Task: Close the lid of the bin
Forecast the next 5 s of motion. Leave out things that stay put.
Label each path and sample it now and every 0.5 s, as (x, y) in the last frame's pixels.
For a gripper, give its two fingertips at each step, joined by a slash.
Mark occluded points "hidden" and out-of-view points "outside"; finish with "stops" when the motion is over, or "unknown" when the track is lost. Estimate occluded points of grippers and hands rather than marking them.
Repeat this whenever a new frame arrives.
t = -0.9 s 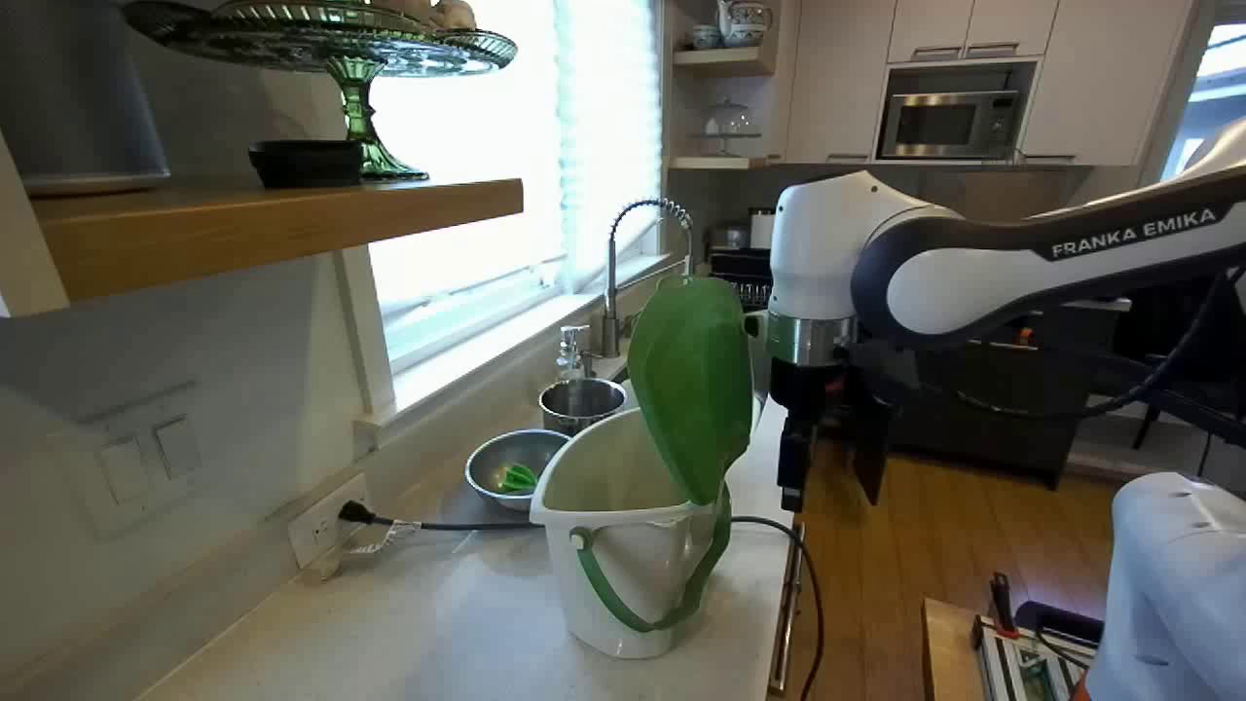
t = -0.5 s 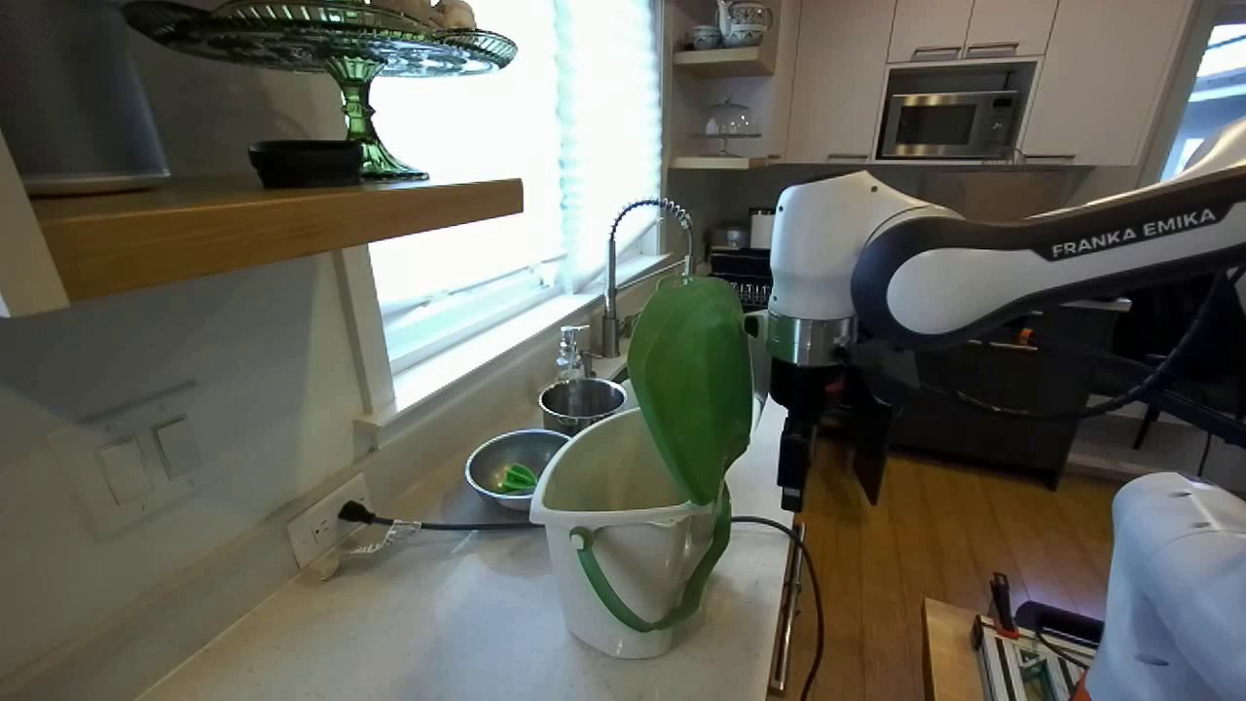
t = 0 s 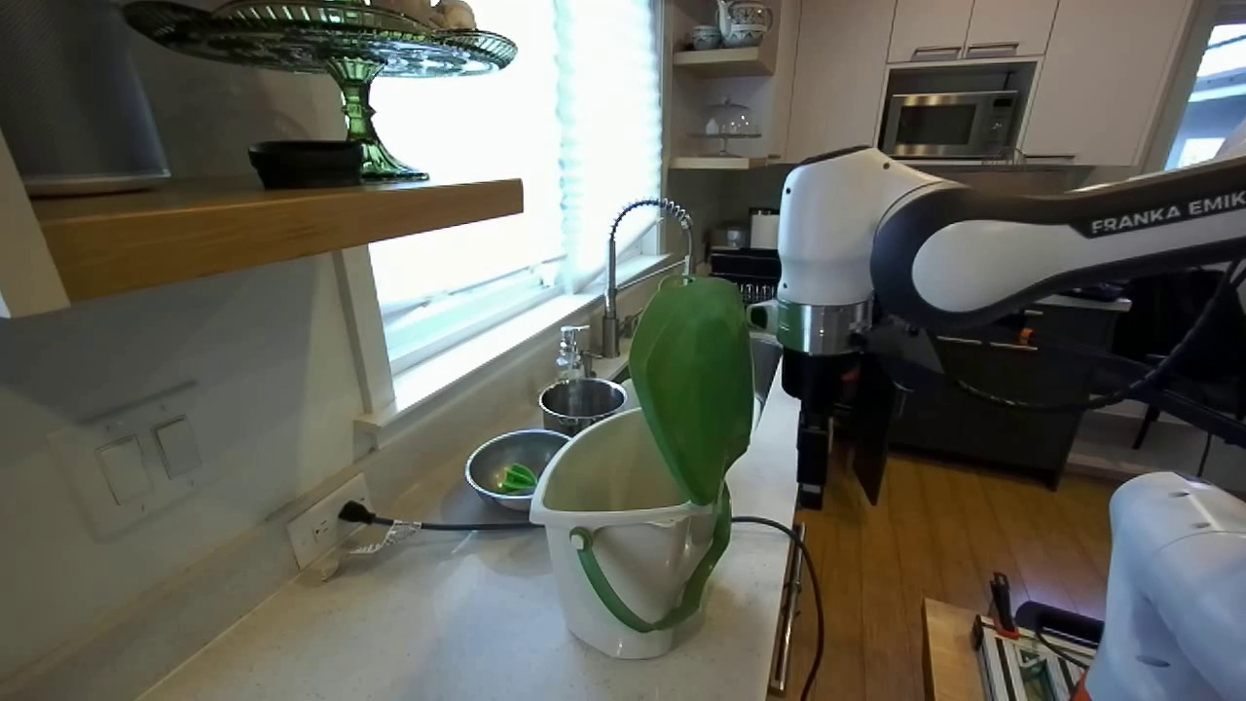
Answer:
green bin lid: (691, 386) (691, 386) (691, 386) (691, 386) (691, 386) (691, 386) (691, 386) (691, 386) (691, 386) (657, 398) (641, 454)
gripper: (816, 460)/(812, 504) (886, 418)/(885, 460) (910, 332)/(896, 377) (902, 267)/(879, 311) (868, 242)/(844, 278) (830, 248)/(810, 281) (794, 260)/(776, 293) (764, 267)/(745, 299) (736, 280)/(716, 308) (712, 297)/(692, 325) (705, 304)/(684, 331)

